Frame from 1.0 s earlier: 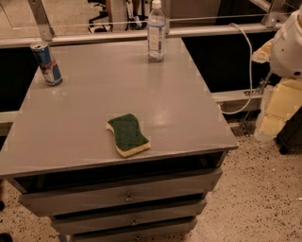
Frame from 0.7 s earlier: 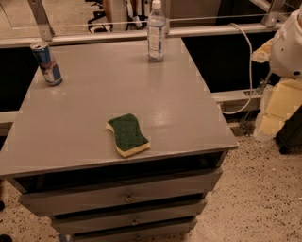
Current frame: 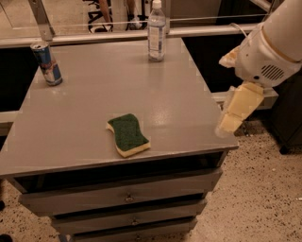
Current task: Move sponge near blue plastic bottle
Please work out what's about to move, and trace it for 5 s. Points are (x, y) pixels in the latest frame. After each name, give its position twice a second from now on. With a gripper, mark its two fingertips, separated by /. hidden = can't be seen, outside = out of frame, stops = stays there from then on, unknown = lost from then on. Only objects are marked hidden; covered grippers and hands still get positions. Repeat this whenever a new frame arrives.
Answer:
green and yellow sponge: (128, 135) (128, 135) (128, 135) (128, 135) (128, 135) (127, 136) (125, 137) (136, 118) (140, 112) (156, 91) (172, 70)
robot gripper: (221, 133)/(220, 62) (180, 134)/(186, 67) (149, 138)/(162, 72) (141, 144)/(154, 85) (134, 151)/(146, 98) (127, 154)/(139, 110) (123, 151)/(132, 119) (135, 132)/(143, 100) (139, 126)/(147, 94) (155, 105)/(164, 74) (172, 85)/(181, 54)

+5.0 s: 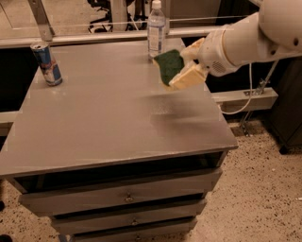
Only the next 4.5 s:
green and yellow sponge: (172, 70) (175, 62) (177, 54) (178, 50) (177, 54) (178, 57) (177, 58) (177, 61) (177, 64) (177, 64)
robot gripper: (172, 85)/(181, 54) (175, 75)/(182, 47) (177, 65)/(184, 41) (178, 59)/(185, 38) (177, 62)/(184, 43) (178, 64)/(184, 45) (177, 65)/(184, 45) (180, 66)/(191, 36) (184, 67)/(199, 27) (192, 67)/(209, 24)

